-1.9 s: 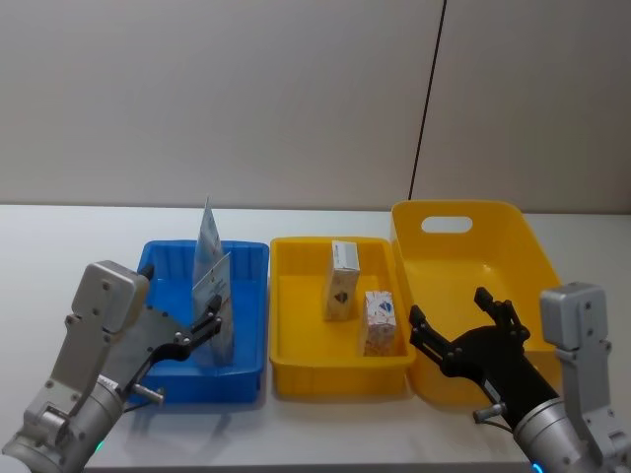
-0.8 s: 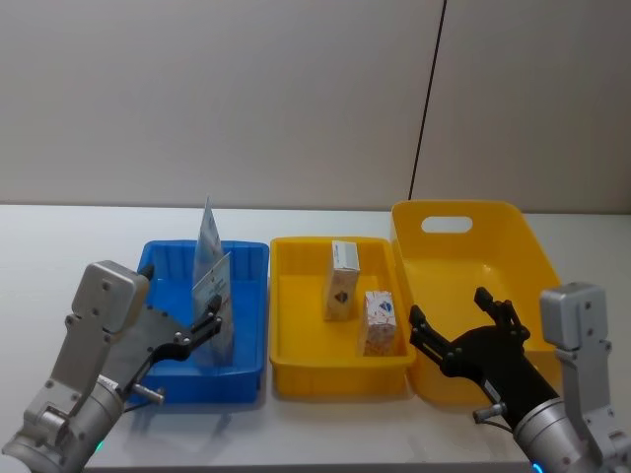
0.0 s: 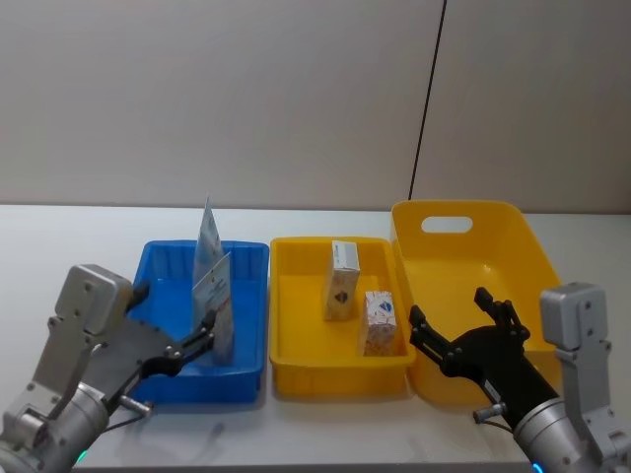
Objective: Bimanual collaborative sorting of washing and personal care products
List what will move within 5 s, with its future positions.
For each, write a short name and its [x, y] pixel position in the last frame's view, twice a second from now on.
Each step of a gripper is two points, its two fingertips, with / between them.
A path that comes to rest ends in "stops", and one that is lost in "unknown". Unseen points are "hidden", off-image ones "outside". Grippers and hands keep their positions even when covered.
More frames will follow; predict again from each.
light blue tube with white cap: [214, 314] [214, 314] [214, 314] [214, 314] [215, 313] [218, 312] [222, 312] [222, 311] [204, 274] [204, 223] [241, 210]
robot's left gripper: [149, 286]/[211, 317] [153, 308]/[210, 337] [173, 300]/[225, 327] [191, 287]/[240, 311] [204, 285]/[252, 306] [217, 288]/[248, 300] [226, 292]/[240, 298] [227, 292]/[238, 297] [207, 251]/[219, 255] [200, 182]/[212, 187] [240, 170]/[250, 176]

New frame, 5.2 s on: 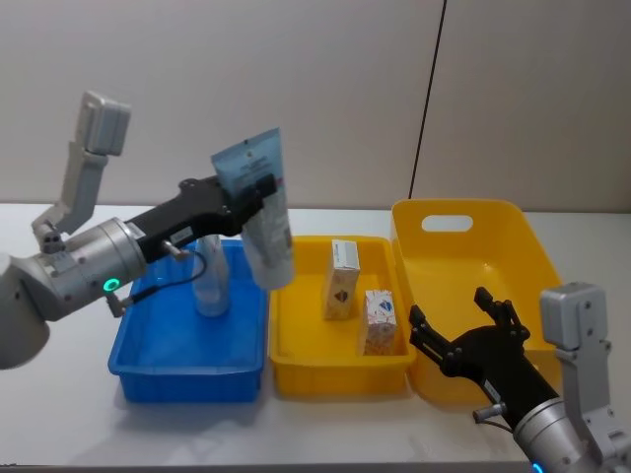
light blue tube with white cap: [259, 209] [308, 229] [328, 240] [333, 243] [335, 244] [335, 244] [332, 247] [330, 248] [336, 248] [360, 243] [411, 224]
robot's left gripper: [261, 174]/[271, 180] [314, 196]/[322, 203] [334, 205]/[341, 212] [339, 208]/[346, 214] [341, 209]/[348, 215] [341, 209]/[348, 215] [341, 209]/[348, 215] [341, 209]/[348, 215] [338, 202]/[358, 220] [332, 199]/[362, 226] [332, 199]/[362, 226]
robot's right gripper: [413, 309]/[477, 289] [411, 308]/[474, 289] [387, 288]/[447, 267] [360, 272]/[418, 251] [337, 289]/[395, 259] [311, 288]/[369, 253] [298, 285]/[346, 256] [304, 277]/[329, 262] [315, 273]/[330, 264] [339, 268]/[352, 261] [388, 248]/[402, 243]

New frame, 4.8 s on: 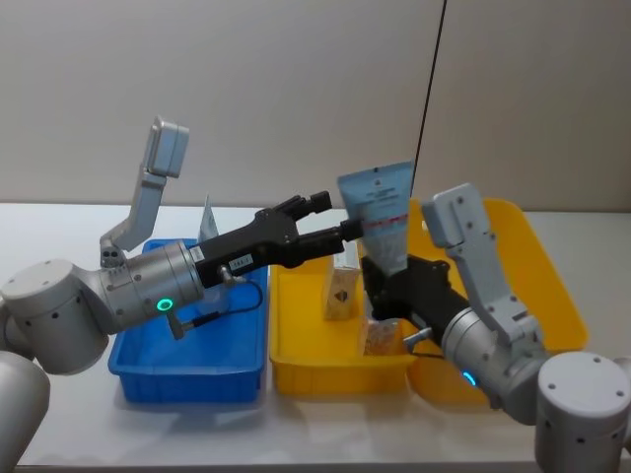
light blue tube with white cap: [381, 239] [457, 202] [549, 185] [581, 215] [538, 231] [517, 243] [492, 290] [467, 287] stops
robot's right gripper: [365, 260]/[378, 253] [441, 219]/[455, 214] [530, 199]/[545, 196] [565, 230]/[580, 228] [524, 244]/[538, 241] [497, 249]/[523, 242] [477, 253]/[532, 239] [474, 255]/[533, 239] [457, 243]/[516, 227] [425, 243]/[482, 225] [400, 267]/[454, 246]

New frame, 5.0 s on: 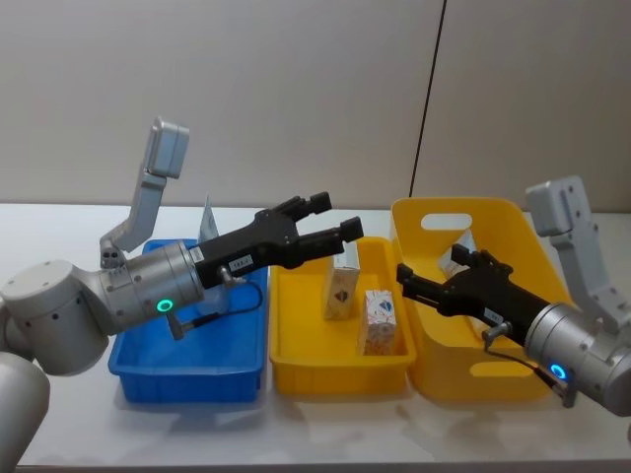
robot's left gripper: [332, 200]/[362, 226] [309, 222]/[346, 251] [275, 243]/[320, 273] [238, 258]/[289, 289] [201, 265]/[257, 297] [161, 268]/[224, 300] [153, 268]/[216, 300] stops
robot's right gripper: [400, 267]/[454, 246] [403, 283]/[460, 262] [409, 301]/[471, 281] [413, 308]/[477, 289] [413, 308]/[477, 289] [395, 312]/[458, 293] [371, 326]/[432, 307] [364, 347]/[424, 327] [354, 351]/[413, 332] [340, 351]/[398, 332] [337, 347]/[395, 331]

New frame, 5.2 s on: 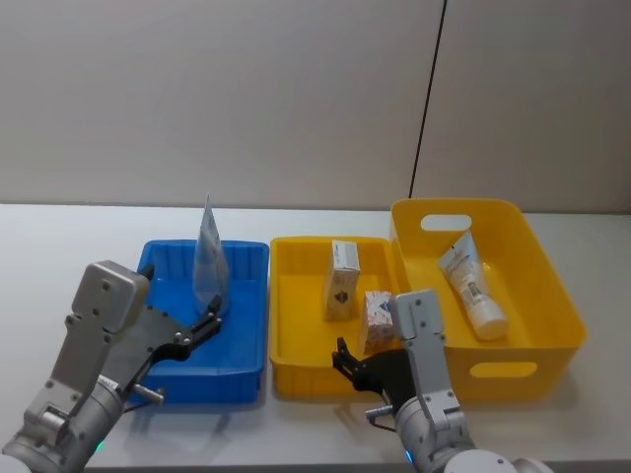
pink floral carton: [378, 323] [378, 323] [378, 323] [378, 323] [378, 323] [378, 323] [374, 298] [369, 256] [381, 209] [459, 146] [530, 173]
robot's right gripper: [340, 341]/[399, 326] [349, 325]/[409, 315] [352, 329]/[412, 319] [347, 330]/[407, 320] [353, 324]/[412, 316] [357, 314]/[409, 308] [370, 310]/[396, 307] [361, 275]/[383, 274] [382, 183]/[404, 185] [480, 121]/[503, 127] [541, 149]/[566, 153]

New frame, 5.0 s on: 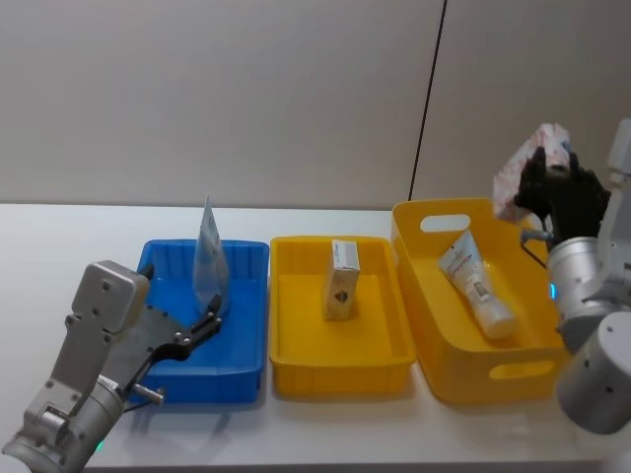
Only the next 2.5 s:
pink floral carton: [530, 173] [539, 222] [528, 261] [512, 317] [479, 356] [479, 356]
robot's right gripper: [541, 149]/[566, 153] [544, 200]/[568, 200] [528, 229]/[552, 228] [513, 239]/[557, 236] [501, 240]/[568, 236] [513, 204]/[581, 208]

